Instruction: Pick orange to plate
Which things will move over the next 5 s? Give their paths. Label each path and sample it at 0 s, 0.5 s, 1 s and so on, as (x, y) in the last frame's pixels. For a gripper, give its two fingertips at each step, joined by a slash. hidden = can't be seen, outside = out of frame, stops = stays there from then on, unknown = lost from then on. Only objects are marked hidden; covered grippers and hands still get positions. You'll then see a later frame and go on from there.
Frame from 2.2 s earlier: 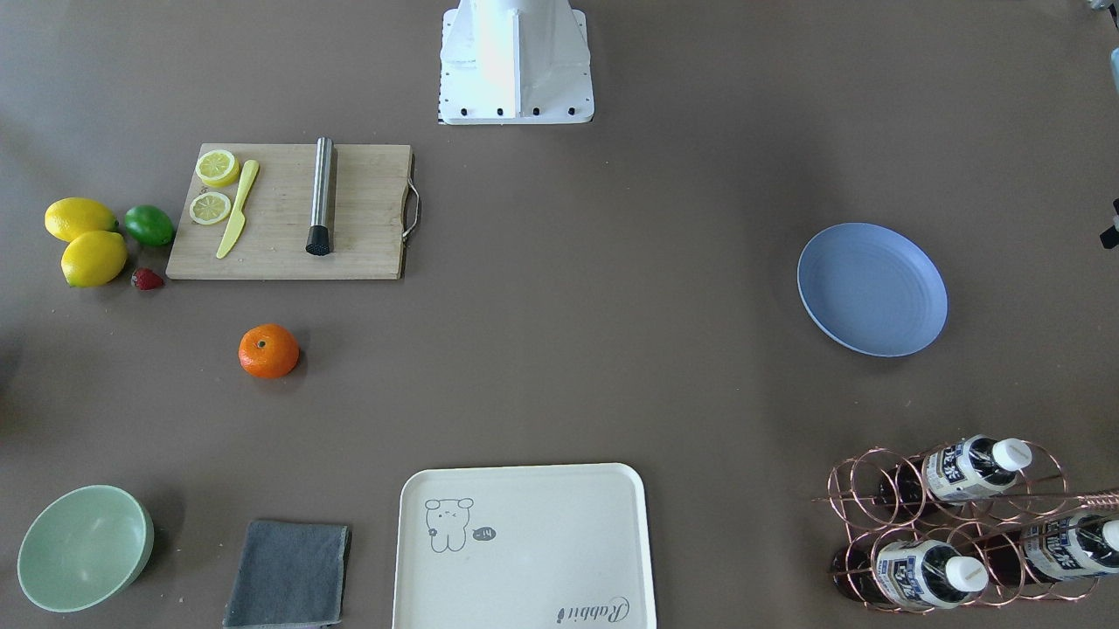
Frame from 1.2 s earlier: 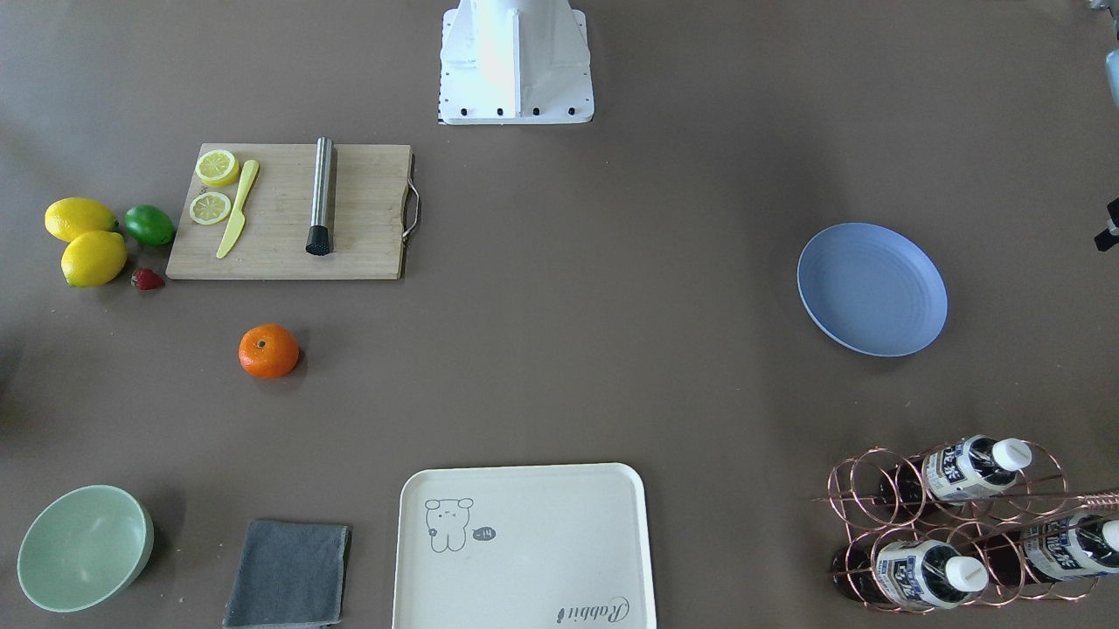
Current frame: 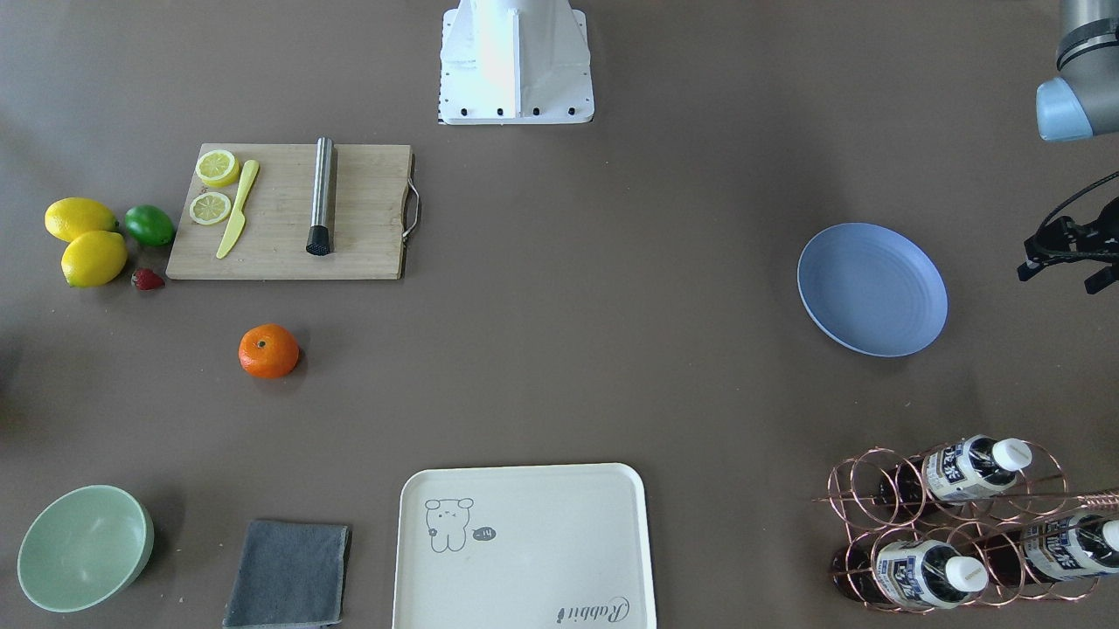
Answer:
blue plate: (872, 288) (872, 288) (872, 288) (872, 288) (864, 285) (839, 277) (747, 269) (621, 263) (534, 255) (516, 254) (512, 255)
robot's left gripper: (1090, 288)/(1025, 276) (1033, 296)/(975, 285) (1001, 298)/(947, 285) (984, 304)/(938, 292) (947, 301)/(920, 294) (913, 287)/(910, 286) (836, 276)/(833, 275) (695, 258)/(693, 257) (596, 245)/(594, 245) (586, 239)/(584, 239) (600, 241)/(574, 240)
robot's right gripper: outside outside outside outside outside outside outside (51, 267)/outside (210, 296)/(146, 321) (268, 324)/(203, 343) (295, 340)/(231, 354)

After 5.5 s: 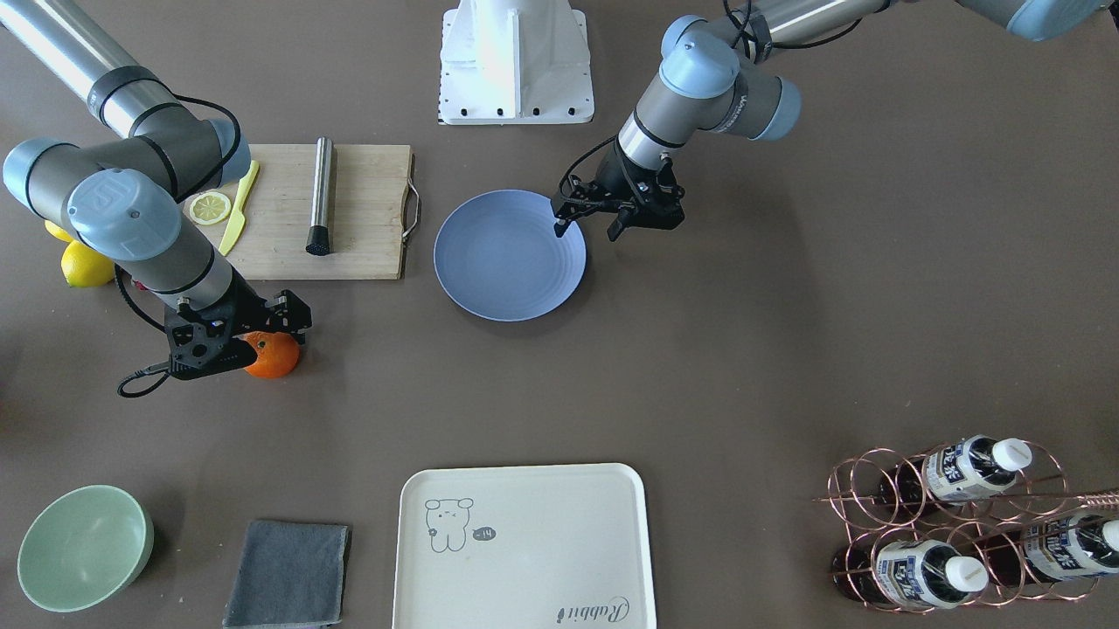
orange: (269, 351) (304, 334) (382, 298) (464, 261) (509, 241) stops
robot's left gripper: (611, 238)/(562, 234) (625, 233)/(575, 229) (725, 255)/(673, 248) (783, 277)/(729, 270) (787, 279)/(733, 272) (827, 285)/(771, 278) (1008, 284)/(943, 270) outside outside outside outside
robot's right gripper: (301, 340)/(237, 355) (324, 329)/(273, 341) (461, 267)/(413, 278) (530, 231)/(484, 241) (536, 235)/(484, 245) (488, 239)/(427, 250) (239, 258)/(168, 273) outside outside outside outside

